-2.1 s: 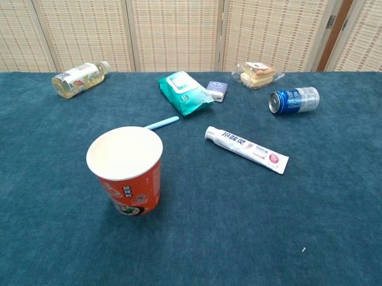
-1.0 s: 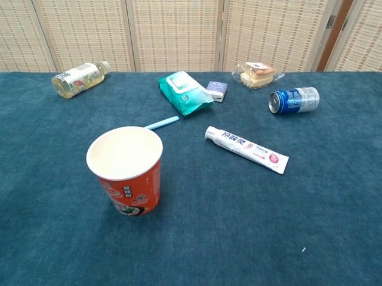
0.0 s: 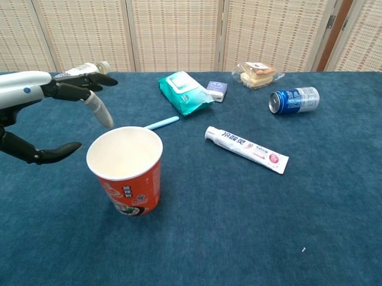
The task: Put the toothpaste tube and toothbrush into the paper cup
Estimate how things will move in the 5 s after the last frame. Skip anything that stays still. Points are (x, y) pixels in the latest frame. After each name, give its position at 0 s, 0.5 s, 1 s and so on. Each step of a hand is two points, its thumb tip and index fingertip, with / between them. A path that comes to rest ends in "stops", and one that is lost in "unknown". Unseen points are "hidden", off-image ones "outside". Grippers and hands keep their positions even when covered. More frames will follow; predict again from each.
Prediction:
red paper cup: (127, 169) (127, 169) (127, 169) (127, 169) (126, 169) (125, 169) (125, 169) (127, 169) (130, 166) (131, 158) (149, 133)
left robot hand: (79, 145)/(110, 125) (103, 148)/(134, 133) (99, 169)/(142, 146) (95, 189)/(145, 152) (93, 210)/(138, 162) (101, 201)/(122, 174) (107, 190)/(116, 177) (112, 179)/(115, 173) (118, 169)/(121, 162) (124, 158)/(126, 150) (144, 135)/(145, 127)

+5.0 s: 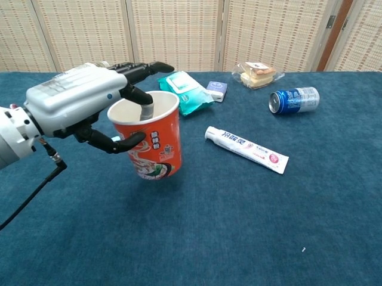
red paper cup: (149, 133) (162, 130) (171, 134) (174, 137) stops
left robot hand: (144, 135)/(145, 127) (160, 133)/(161, 126) (171, 137)/(172, 130) (168, 139)/(184, 124) (156, 136)/(191, 110) (113, 125)/(152, 97) (32, 113)/(69, 81) (0, 113)/(27, 75) outside outside outside
right robot hand: outside outside outside outside outside outside outside (333, 122)/(330, 59) (275, 128)/(271, 71) (246, 144)/(240, 88) (238, 154)/(229, 100)

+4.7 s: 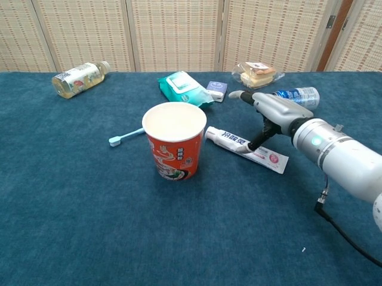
white toothpaste tube: (247, 150) (247, 150) (252, 144) (257, 139) (258, 137) (258, 137) (257, 136) (257, 137) (258, 138) (262, 133) (265, 127)
right robot hand: (238, 150)/(230, 96) (238, 157)/(229, 103) (250, 154)/(242, 101) (259, 146)/(252, 96) (246, 142)/(238, 111) (240, 143)/(232, 122) (238, 144)/(230, 129) (236, 144)/(232, 130) (237, 144)/(233, 131) (242, 137)/(239, 123) (247, 127)/(245, 113)

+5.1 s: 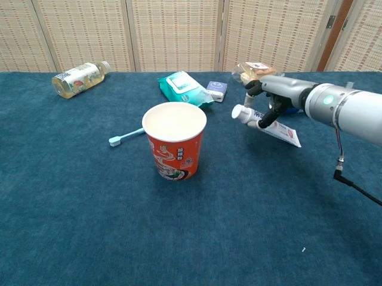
red paper cup: (175, 139) (175, 139) (175, 139) (175, 139) (175, 139) (175, 139) (175, 139) (175, 139) (177, 139) (185, 141) (181, 144)
white toothpaste tube: (265, 125) (268, 111) (267, 101) (260, 83) (242, 60) (216, 40) (197, 35) (193, 55) (196, 85) (199, 111) (196, 119)
right robot hand: (249, 124)/(247, 108) (260, 107)/(260, 89) (264, 94)/(264, 73) (260, 74)/(260, 53) (243, 48)/(246, 28) (218, 19)/(221, 10) (199, 10)/(203, 0) (194, 38)/(198, 9) (196, 72)/(197, 44) (200, 98)/(199, 71) (198, 106)/(197, 81)

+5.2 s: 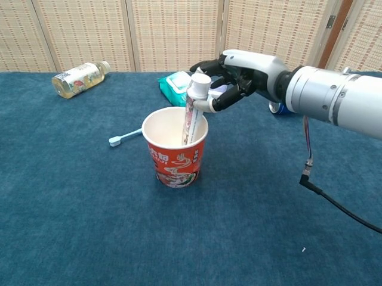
white toothpaste tube: (193, 118) (189, 123) (189, 126) (190, 127) (190, 126) (187, 125) (182, 122) (176, 122) (171, 128) (176, 129) (186, 127)
right robot hand: (195, 104)/(195, 80) (189, 110)/(190, 86) (191, 117)/(192, 92) (191, 117)/(192, 93) (191, 117)/(192, 93) (188, 115)/(189, 91) (182, 111)/(182, 88) (177, 112)/(176, 89) (172, 120)/(172, 97) (177, 122)/(178, 97) (186, 121)/(187, 95)

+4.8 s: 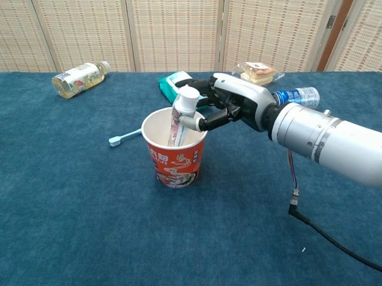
white toothpaste tube: (181, 126) (192, 129) (197, 127) stops
left robot hand: outside outside outside outside outside outside outside (0, 123)/(3, 72) (5, 125)/(21, 74) (28, 127)/(50, 75) (53, 128)/(73, 80)
right robot hand: (181, 119)/(182, 94) (193, 124)/(195, 97) (195, 126)/(181, 98) (194, 116)/(180, 86) (200, 104)/(185, 69) (219, 66)/(202, 28) (280, 52)/(260, 14) (338, 53)/(312, 15) (381, 62)/(353, 22) outside outside

